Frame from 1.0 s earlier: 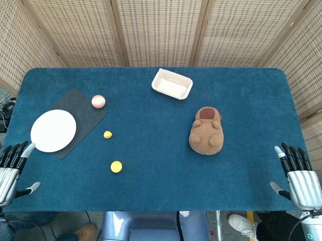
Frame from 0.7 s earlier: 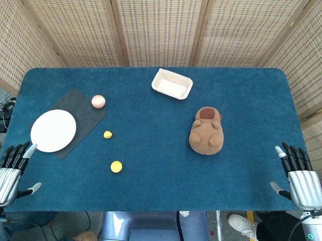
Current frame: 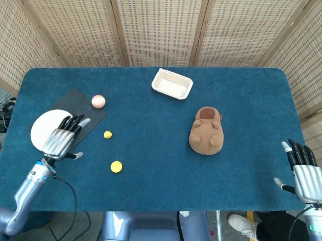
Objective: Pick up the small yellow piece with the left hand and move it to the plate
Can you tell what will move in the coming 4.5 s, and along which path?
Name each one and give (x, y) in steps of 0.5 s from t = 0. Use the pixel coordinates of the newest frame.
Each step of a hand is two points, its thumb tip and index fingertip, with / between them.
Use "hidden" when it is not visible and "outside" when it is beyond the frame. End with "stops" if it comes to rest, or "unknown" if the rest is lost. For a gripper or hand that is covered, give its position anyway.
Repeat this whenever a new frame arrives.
small yellow piece: (108, 135) (108, 135) (108, 135) (107, 135) (106, 136) (108, 151) (111, 162) (114, 167) stops
left robot hand: (82, 154)/(90, 119) (103, 140)/(111, 124) (104, 140)/(110, 128) (106, 140)/(111, 131) (106, 141)/(110, 133) (106, 155)/(112, 148) (109, 166)/(116, 159) (111, 171)/(121, 162) (108, 172)/(125, 149) (75, 165)/(80, 129)

